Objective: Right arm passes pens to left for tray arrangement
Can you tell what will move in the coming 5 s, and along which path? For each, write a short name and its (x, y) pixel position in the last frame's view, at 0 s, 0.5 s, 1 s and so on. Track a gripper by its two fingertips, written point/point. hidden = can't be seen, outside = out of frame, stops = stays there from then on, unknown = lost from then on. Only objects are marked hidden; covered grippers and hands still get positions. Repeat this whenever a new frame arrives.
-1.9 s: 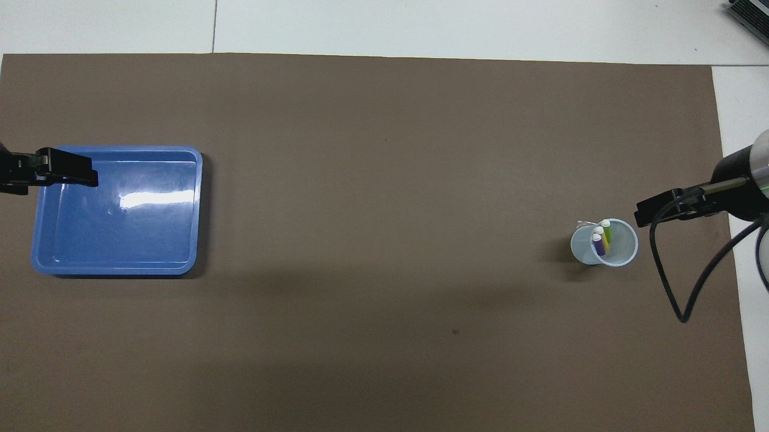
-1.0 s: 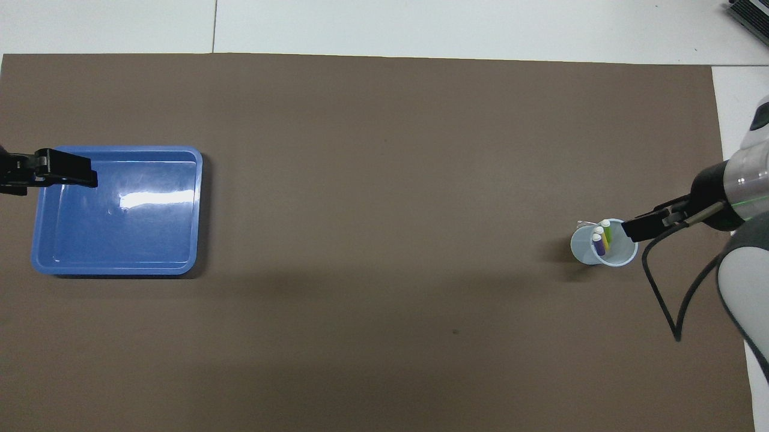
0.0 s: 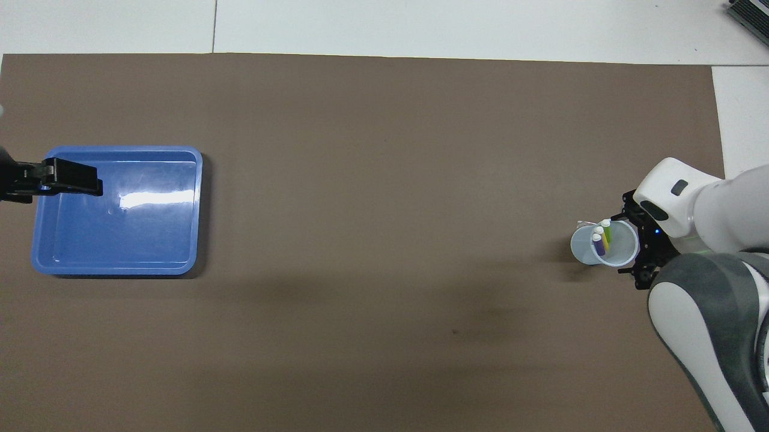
green pen: (607, 234) (607, 234) (607, 234) (607, 234) (607, 234) (609, 234) (615, 234) (643, 228) (670, 228) (541, 251) (428, 252)
robot's left gripper: (94, 187)/(27, 194) (95, 193)/(28, 200) (109, 207)/(45, 215) (171, 231)/(118, 250) (213, 243)/(174, 274) (245, 238)/(217, 278) (257, 232)/(234, 279) (272, 210)/(264, 265) (263, 202)/(260, 258) (250, 178)/(256, 238) (273, 181)/(284, 241)
robot's right gripper: (617, 219)/(624, 269) (601, 205)/(618, 238) (605, 211)/(614, 223) (605, 212)/(615, 225) (603, 217)/(612, 229) (604, 221)/(610, 229) (619, 221)/(624, 229) (657, 214)/(661, 224) (707, 217)/(705, 230) (590, 251)/(582, 258) (464, 252)/(455, 252)

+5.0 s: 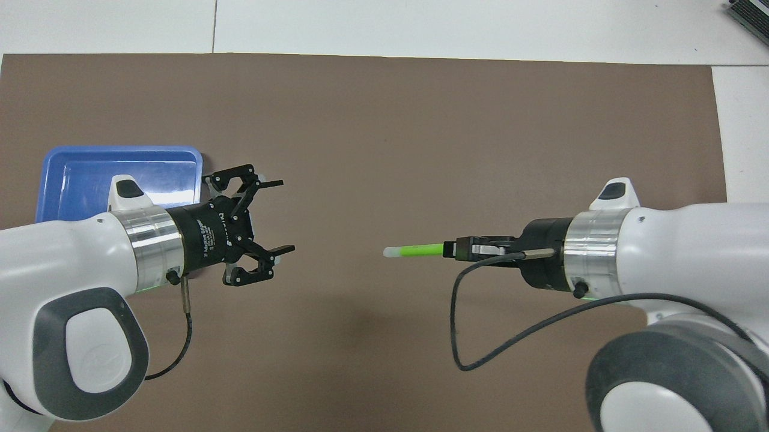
green pen: (421, 250) (351, 248) (348, 248) (349, 252) (349, 256) (351, 260) (351, 262) (347, 269) (351, 280) (264, 293) (179, 278)
robot's left gripper: (277, 183)/(288, 242) (324, 200)/(335, 260) (340, 217)/(350, 276) (341, 218)/(351, 275) (350, 229)/(358, 271) (360, 250)/(362, 262) (360, 252)/(361, 263) (361, 257)/(362, 268) (353, 268)/(352, 279) (271, 289)/(262, 294) (173, 283)/(163, 283)
robot's right gripper: (456, 251)/(447, 250) (382, 259)/(373, 255) (381, 260)/(373, 256) (381, 260)/(373, 256) (380, 261)/(372, 257) (387, 265)/(378, 263) (386, 266)/(377, 264) (389, 269)/(373, 266) (462, 252)/(419, 256) (548, 231)/(513, 265) (570, 215)/(571, 265)

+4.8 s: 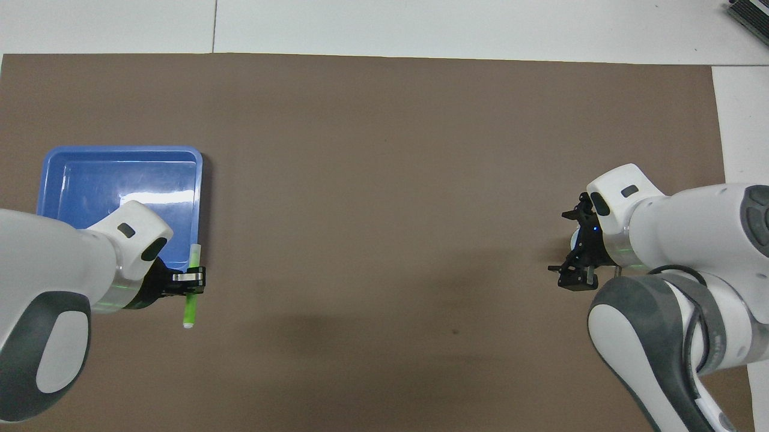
green pen: (191, 286) (155, 263) (147, 242) (158, 228) (166, 225) stops
yellow pen: hidden (603, 239) (603, 239) (603, 239) (604, 237) (611, 236) (637, 230) (633, 227) (563, 243) (470, 262) (389, 273)
robot's left gripper: (200, 286)/(190, 287) (153, 268)/(143, 268) (151, 244)/(141, 244) (163, 228)/(154, 228) (171, 225)/(162, 225) (186, 223)/(158, 225) (187, 209)/(143, 213) (193, 199)/(149, 207) (213, 178)/(171, 204) (248, 159)/(227, 211) (262, 146)/(263, 208)
robot's right gripper: (566, 218)/(553, 267) (590, 218)/(611, 259) (587, 219)/(609, 246) (589, 223)/(606, 243) (599, 227)/(607, 237) (610, 226)/(617, 234) (648, 220)/(652, 230) (675, 207)/(675, 219) (590, 230)/(584, 239) (483, 267)/(475, 271) (413, 271)/(403, 271)

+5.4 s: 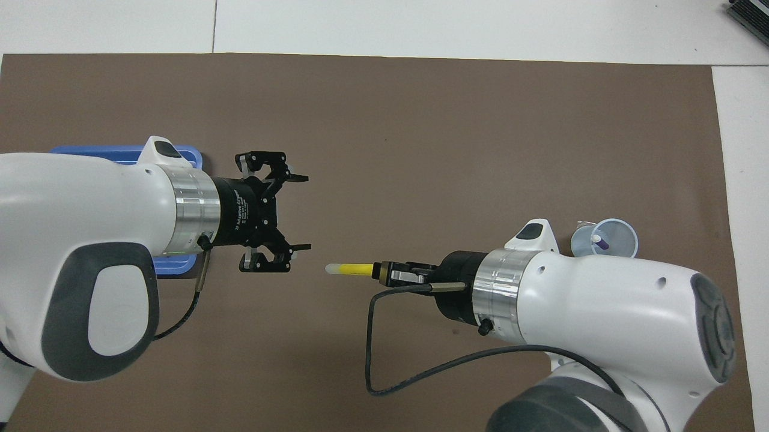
yellow pen: (357, 269) (351, 273) (344, 273) (339, 273) (340, 274) (337, 279) (334, 285) (343, 296) (330, 307) (232, 299) (128, 291)
robot's left gripper: (302, 180)/(304, 242) (311, 215)/(316, 276) (324, 226)/(331, 287) (341, 252)/(345, 308) (345, 261)/(347, 299) (345, 276)/(346, 294) (343, 277)/(344, 290) (348, 289)/(348, 301) (332, 294)/(329, 306) (241, 300)/(232, 307) (133, 285)/(121, 288)
robot's right gripper: (387, 273)/(377, 271) (381, 277)/(371, 275) (378, 275)/(368, 273) (372, 278)/(362, 276) (373, 278)/(363, 276) (373, 278)/(363, 276) (372, 282)/(361, 281) (387, 279)/(357, 275) (440, 269)/(394, 263) (491, 253)/(446, 270) (564, 236)/(535, 278)

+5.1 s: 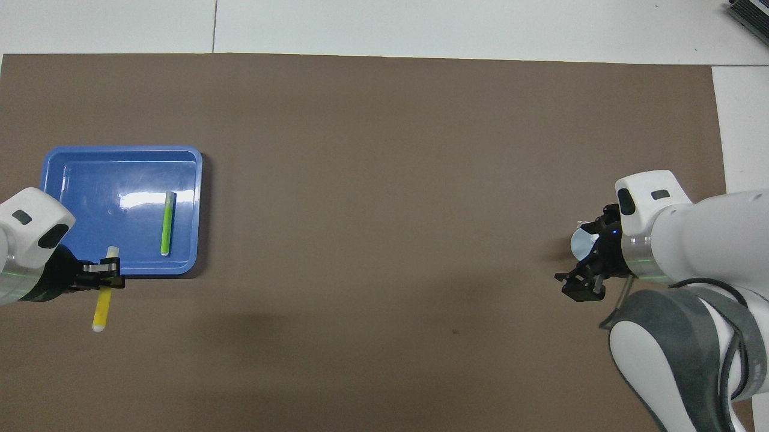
yellow pen: (106, 289) (100, 264) (110, 247) (123, 240) (128, 236) (130, 231) stops
robot's left gripper: (120, 281)/(109, 283) (110, 256)/(100, 256) (120, 240)/(110, 240) (136, 234)/(127, 234) (136, 230)/(128, 230) (142, 228)/(113, 229) (148, 222)/(103, 226) (152, 211)/(107, 218) (162, 199)/(119, 217) (176, 197)/(132, 223) (187, 195)/(146, 231)
robot's right gripper: (583, 231)/(558, 276) (615, 232)/(600, 269) (602, 230)/(586, 259) (602, 224)/(588, 250) (598, 226)/(586, 250) (598, 228)/(589, 249) (604, 228)/(595, 249) (604, 228)/(595, 249) (604, 228)/(595, 249) (605, 225)/(596, 247) (598, 228)/(591, 246)

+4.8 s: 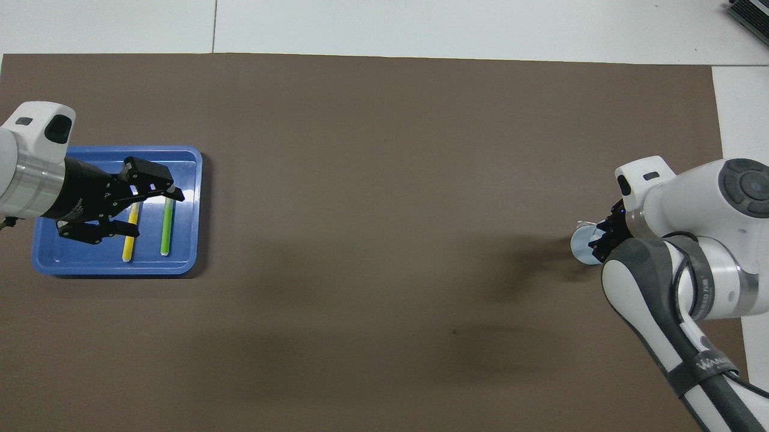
purple pen: hidden hidden hidden hidden hidden hidden (563, 241) (442, 236) (352, 227) (318, 223) (315, 223)
robot's left gripper: (178, 195)/(137, 228) (205, 195)/(165, 236) (209, 195)/(171, 241) (217, 195)/(180, 243) (216, 189)/(181, 238) (218, 184)/(187, 237) (219, 158)/(215, 223) (243, 171)/(251, 234) (274, 198)/(290, 256) (301, 218)/(318, 276) (309, 210)/(328, 262)
robot's right gripper: (601, 228)/(593, 245) (597, 229)/(590, 247) (598, 230)/(590, 246) (597, 232)/(592, 243) (598, 235)/(594, 243) (631, 216)/(627, 225) (581, 217)/(574, 223) (468, 214)/(460, 212) (376, 218)/(368, 212) (346, 216)/(339, 209) (351, 214)/(343, 206)

